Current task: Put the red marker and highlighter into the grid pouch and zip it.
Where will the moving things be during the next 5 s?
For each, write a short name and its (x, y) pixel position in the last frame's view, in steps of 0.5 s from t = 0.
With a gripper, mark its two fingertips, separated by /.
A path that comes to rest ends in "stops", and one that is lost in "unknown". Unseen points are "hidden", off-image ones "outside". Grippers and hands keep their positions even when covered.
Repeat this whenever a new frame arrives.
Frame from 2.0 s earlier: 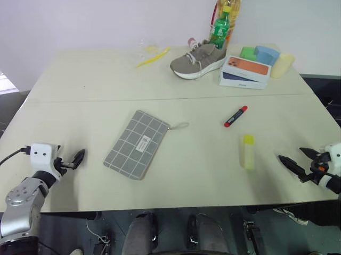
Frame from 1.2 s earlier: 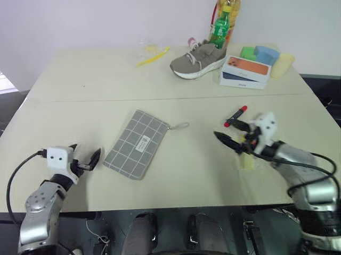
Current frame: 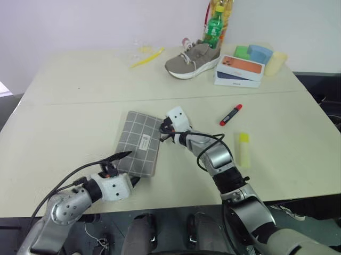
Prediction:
gray grid pouch: (139, 145) (134, 139) (134, 125) (156, 126) (158, 129) (161, 128) (163, 127) (168, 126) (181, 120) (180, 115) (177, 113)
left gripper: (132, 151)/(140, 177) (134, 150)/(132, 155) (128, 136)/(127, 142) (144, 139)/(142, 146) (146, 141)/(143, 149) (148, 140)/(145, 148) (150, 139)/(146, 147) (155, 137)/(153, 143) (171, 131)/(171, 135) (171, 126)/(170, 131) (166, 126)/(167, 130)
right gripper: (159, 129)/(162, 126) (160, 130)/(163, 127) (181, 118)/(193, 112) (183, 124)/(196, 115) (187, 125)/(198, 117) (189, 125)/(197, 120) (189, 122)/(193, 119) (184, 127)/(187, 125) (175, 142)/(178, 137) (187, 144)/(194, 130) (215, 123)/(226, 118)

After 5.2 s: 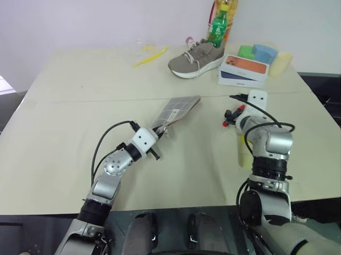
gray grid pouch: (175, 112) (173, 112) (174, 114) (178, 115) (181, 120) (185, 127) (188, 131) (186, 129) (185, 128) (182, 126) (180, 124)
red and black marker: (233, 115) (233, 103) (218, 105) (210, 113) (214, 127) (221, 144) (225, 156) (225, 156) (225, 155) (220, 143) (218, 127)
left gripper: (164, 125)/(166, 129) (160, 126)/(162, 130) (158, 127)/(163, 130) (160, 126)/(165, 129) (164, 131)/(167, 135) (168, 136)/(168, 143) (171, 140)/(168, 148) (168, 139)/(167, 147) (165, 139)/(165, 147) (162, 138)/(165, 145) (160, 135)/(165, 140)
right gripper: (226, 114)/(239, 114) (229, 104)/(235, 104) (217, 107)/(220, 104) (208, 115)/(210, 111) (205, 124)/(206, 113) (201, 134)/(202, 114) (199, 141)/(205, 113) (210, 150)/(212, 129) (221, 160)/(220, 144) (217, 145)/(219, 140) (216, 129)/(218, 124)

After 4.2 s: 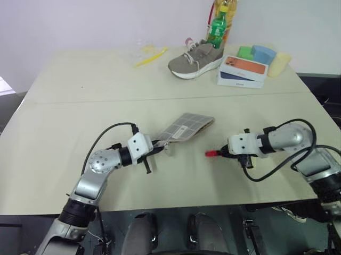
gray grid pouch: (184, 128) (182, 125) (179, 123) (183, 125) (188, 130) (190, 128) (196, 124) (200, 125) (201, 125) (195, 123) (194, 126)
red and black marker: (222, 153) (220, 137) (218, 121) (212, 120) (198, 132) hidden hidden hidden hidden hidden hidden
yellow highlighter: (250, 151) (252, 152) (253, 152) (254, 152) (254, 152) (254, 152) (254, 152) (254, 147) (253, 131) (232, 126) (218, 128)
left gripper: (164, 140)/(165, 147) (162, 137)/(165, 143) (160, 134)/(165, 138) (163, 135)/(168, 139) (167, 136)/(170, 142) (167, 133)/(170, 140) (173, 134)/(176, 140) (177, 134)/(179, 140) (178, 133)/(180, 140) (172, 132)/(175, 138) (171, 135)/(173, 142)
right gripper: (217, 154)/(220, 149) (217, 138)/(219, 134) (216, 122)/(218, 118) (209, 121)/(211, 117) (195, 132)/(197, 128) (200, 128)/(203, 108) (238, 130)/(253, 127) (248, 135)/(261, 136) (249, 132)/(257, 131) (231, 130)/(235, 122) (217, 133)/(217, 122)

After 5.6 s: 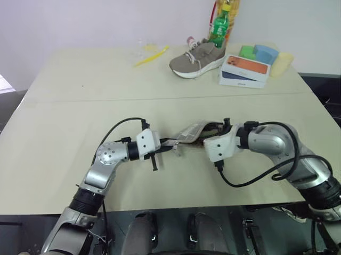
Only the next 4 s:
gray grid pouch: (195, 133) (189, 109) (188, 103) (186, 103) (181, 102) (183, 103) (182, 111) (176, 123) (171, 135)
left gripper: (176, 139)/(174, 147) (170, 115)/(174, 117) (169, 115)/(172, 119) (168, 114)/(172, 117) (167, 110)/(172, 113) (167, 112)/(172, 116) (164, 122)/(170, 124) (149, 129)/(156, 133) (107, 131)/(122, 142)
right gripper: (199, 138)/(202, 127) (197, 108)/(211, 84) (175, 120)/(189, 109) (185, 111)/(188, 109) (170, 129)/(183, 117) (170, 122)/(182, 114) (206, 109)/(210, 106) (222, 124)/(227, 118) (213, 141)/(229, 124)

